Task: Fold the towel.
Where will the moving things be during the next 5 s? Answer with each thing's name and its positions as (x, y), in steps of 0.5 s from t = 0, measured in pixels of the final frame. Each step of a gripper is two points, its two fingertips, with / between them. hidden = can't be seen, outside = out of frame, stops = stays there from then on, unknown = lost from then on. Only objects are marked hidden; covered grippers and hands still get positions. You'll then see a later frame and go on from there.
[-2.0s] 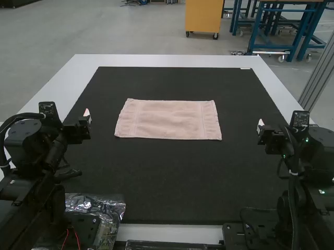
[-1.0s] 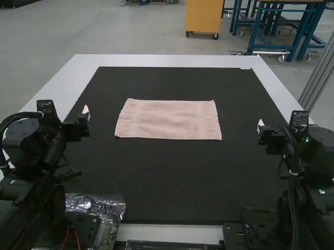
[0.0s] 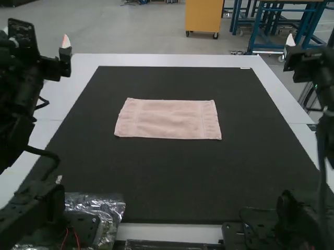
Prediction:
pink towel: (169, 119) (169, 119) (169, 119) (169, 119) (169, 119) (169, 119) (169, 119) (169, 119) (169, 120) (169, 122) (169, 126)
robot's left gripper: (25, 30)/(68, 39) (85, 74)/(110, 73) (100, 100)/(121, 98) (106, 106)/(125, 104) (110, 106)/(128, 104) (112, 108)/(129, 107) (124, 108)/(124, 108) (125, 104)/(125, 104) (121, 102)/(121, 102) (118, 103)/(118, 103) (115, 114)/(115, 114)
robot's right gripper: (290, 36)/outside (245, 77)/(267, 78) (215, 95)/(234, 94) (206, 109)/(223, 107) (204, 108)/(220, 107) (205, 109)/(221, 107) (214, 109)/(214, 109) (214, 105)/(214, 105) (221, 103)/(221, 103) (222, 106)/(222, 106) (223, 122)/(223, 122)

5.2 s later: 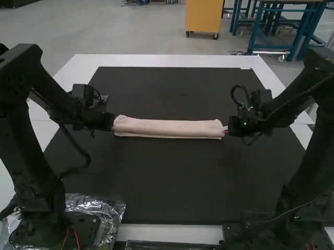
pink towel: (169, 128) (168, 129) (168, 129) (170, 129) (179, 128) (182, 126) (175, 126) (167, 126) (163, 126) stops
robot's left gripper: (114, 123)/(114, 123) (102, 116)/(123, 117) (102, 109)/(122, 109) (101, 104)/(121, 104) (99, 102)/(120, 102) (94, 98)/(116, 99) (93, 100)/(115, 102) (92, 102)/(114, 103) (92, 101)/(114, 102) (89, 97)/(112, 98) (79, 89)/(104, 91)
robot's right gripper: (222, 127)/(224, 127) (216, 122)/(233, 123) (211, 122)/(227, 122) (211, 128)/(220, 128) (237, 120)/(237, 120) (209, 112)/(209, 112) (176, 117)/(176, 117) (155, 121)/(155, 121) (143, 120)/(153, 118) (157, 87)/(157, 87) (156, 108)/(156, 108)

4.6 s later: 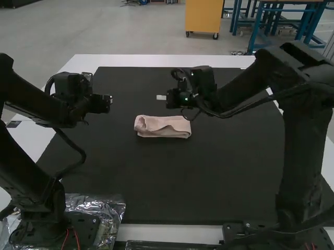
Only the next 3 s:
robot's left gripper: (87, 96)/(110, 97) (78, 89)/(104, 91) (75, 82)/(102, 85) (69, 61)/(97, 65) (45, 24)/(83, 30) outside/(40, 10) outside/(24, 25)
robot's right gripper: (157, 95)/(157, 95) (157, 112)/(157, 112) (156, 126)/(156, 126) (167, 79)/(170, 79) (206, 12)/(228, 13) outside outside

